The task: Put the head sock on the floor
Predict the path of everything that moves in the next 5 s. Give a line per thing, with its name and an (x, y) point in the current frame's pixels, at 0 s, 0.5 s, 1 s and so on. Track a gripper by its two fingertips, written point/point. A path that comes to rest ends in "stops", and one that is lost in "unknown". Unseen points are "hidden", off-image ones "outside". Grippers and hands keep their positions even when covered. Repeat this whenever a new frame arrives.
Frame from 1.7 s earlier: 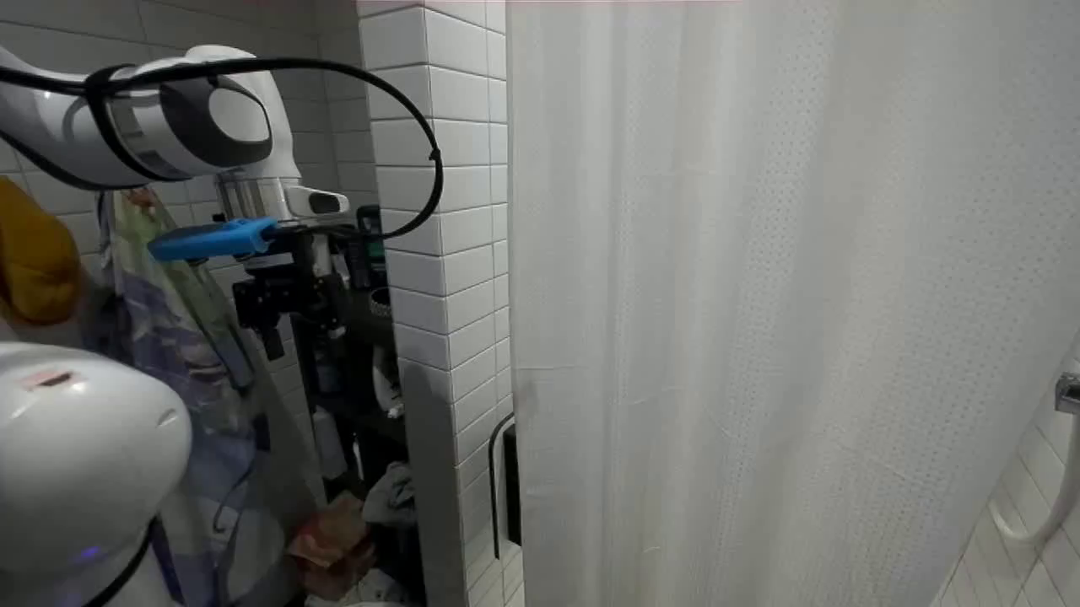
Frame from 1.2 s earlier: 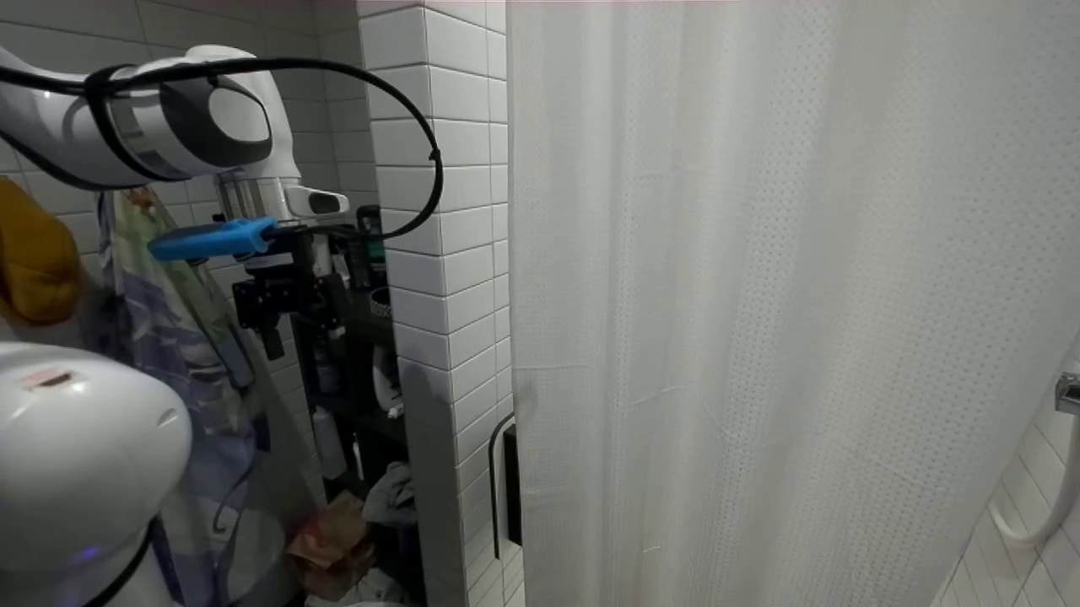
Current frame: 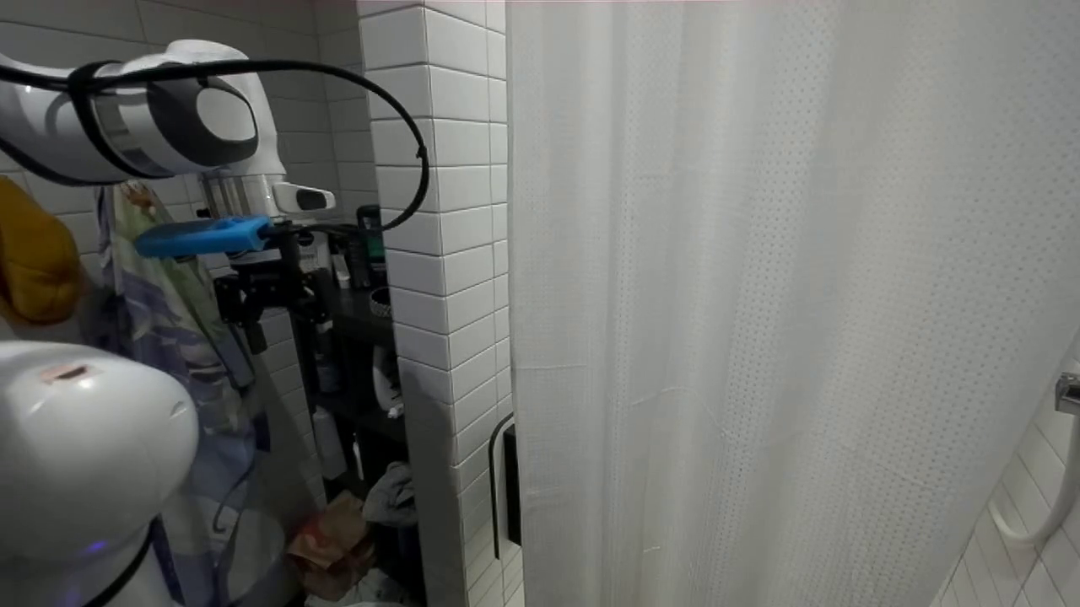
gripper: (318, 351)/(259, 354) (277, 326)/(214, 320) (240, 287)/(174, 282) (201, 267)/(131, 273) (202, 263)/(133, 269) (120, 209)/(38, 213) outside outside outside outside outside

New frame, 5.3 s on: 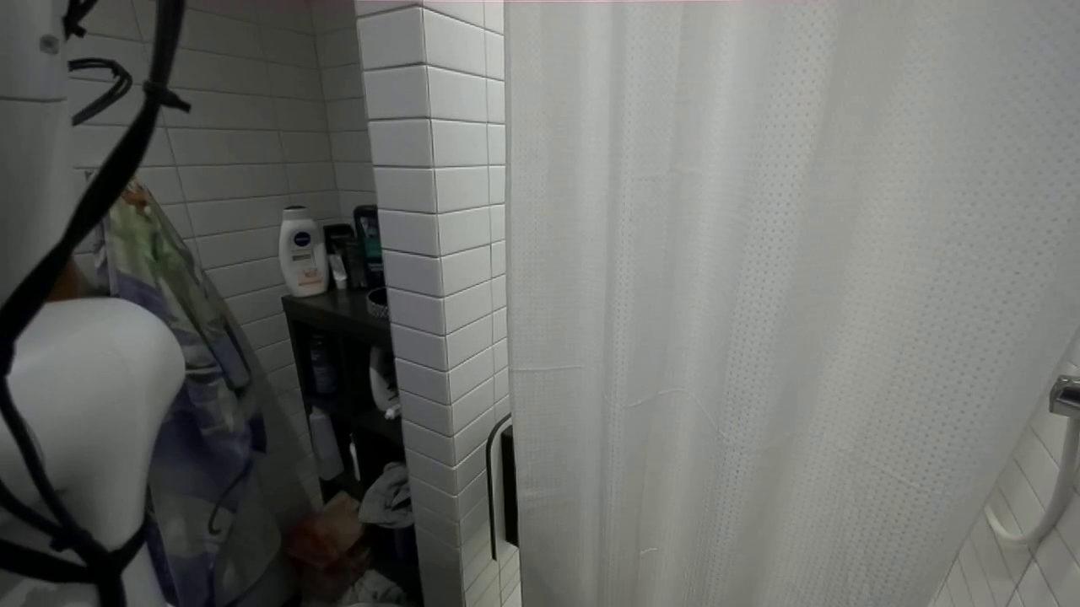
gripper: outside (51, 192)/outside (47, 186)/outside (15, 191)/outside (6, 195)/outside (37, 203)/outside (58, 208)/outside (29, 209)/outside (29, 219)/outside (9, 217)/outside (9, 210)/(5, 211)

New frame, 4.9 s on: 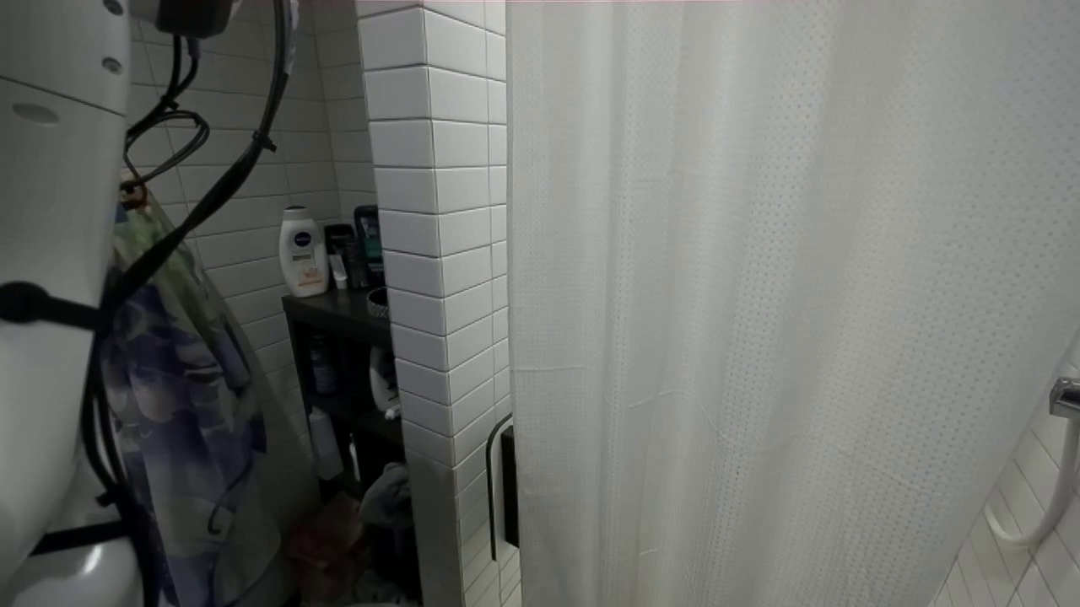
mustard yellow knit hat: hidden hidden hidden (84, 221) (98, 231) (126, 243) (170, 247) (215, 251) (247, 242) (277, 233) (278, 225)
gripper: (8, 212)/(4, 213) outside outside (23, 143)/(20, 144) (75, 161)/(71, 162) (102, 186)/(99, 187) (148, 202)/(145, 203) (198, 204)/(196, 205) (237, 195)/(236, 196) (265, 190)/(264, 191) (266, 181)/(265, 183)

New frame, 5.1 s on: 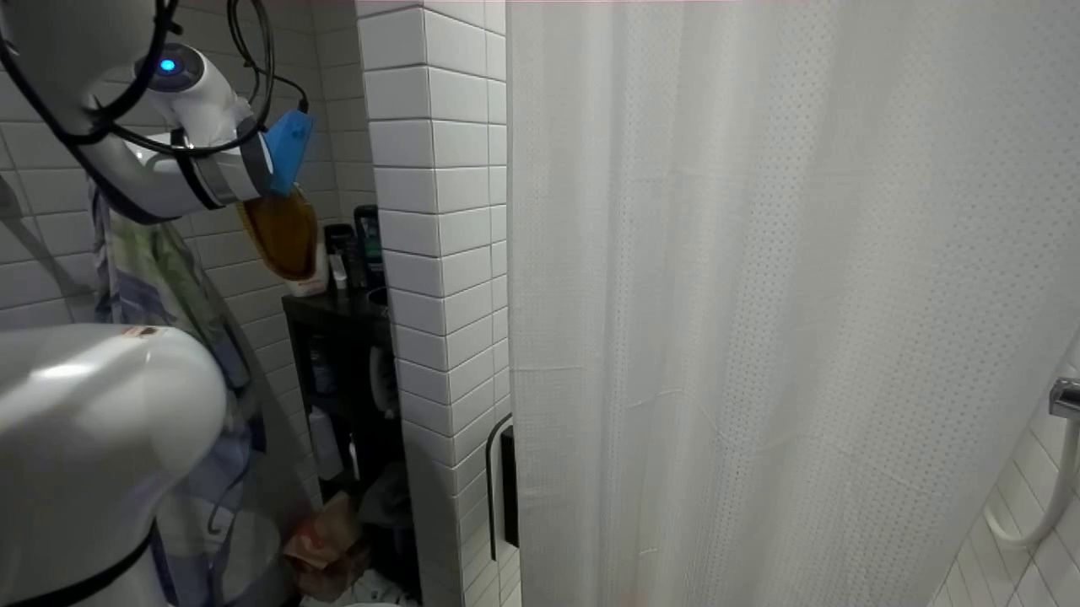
mustard yellow knit hat: (277, 224) (281, 232) (274, 243) (265, 255) (259, 260) (264, 250) (268, 216) (250, 190) (250, 195) (263, 209) (278, 218)
gripper: (265, 180)/(265, 182) (266, 187)/(265, 189) (261, 199)/(261, 201) (251, 219)/(251, 221) (247, 219)/(247, 221) (252, 210)/(251, 212) (261, 177)/(260, 179) (236, 132)/(235, 134) (230, 148)/(229, 150) (258, 165)/(257, 167) (284, 179)/(283, 180)

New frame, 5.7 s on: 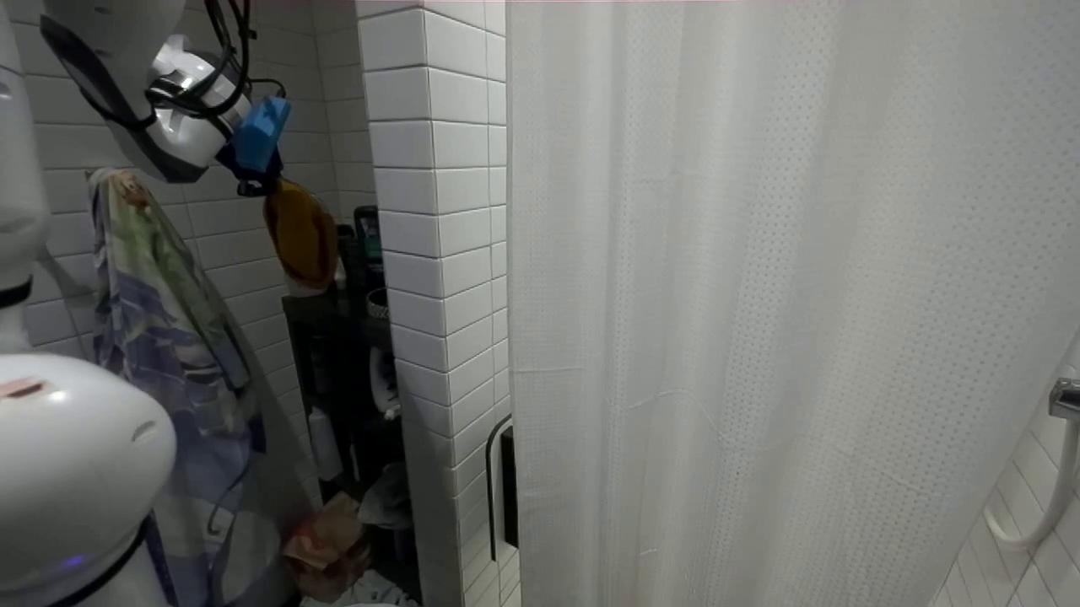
mustard yellow knit hat: (300, 233) (294, 274) (320, 506) (324, 538) stops
gripper: (287, 192)/(286, 193) (281, 182)/(275, 196) (261, 158)/(244, 190) (205, 124)/(177, 157) (42, 74)/outside outside outside outside (27, 83)/outside (93, 115)/(38, 141) (112, 141)/(59, 169)

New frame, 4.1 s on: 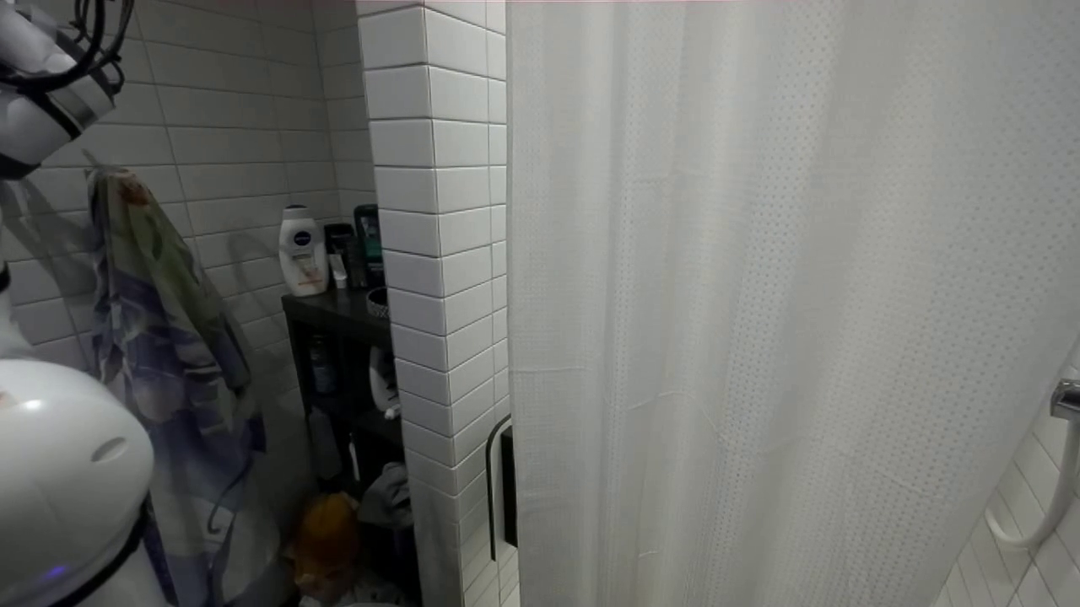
gripper: (43, 93)/outside (106, 123)/(52, 149) (113, 146)/(61, 176) (140, 151)/(89, 183) (173, 146)/(122, 179) (190, 169)/(132, 202) (205, 208)/(138, 240) (231, 226)/(162, 259) (258, 231)/(202, 263) (264, 238)/(213, 266) (263, 242)/(213, 270)

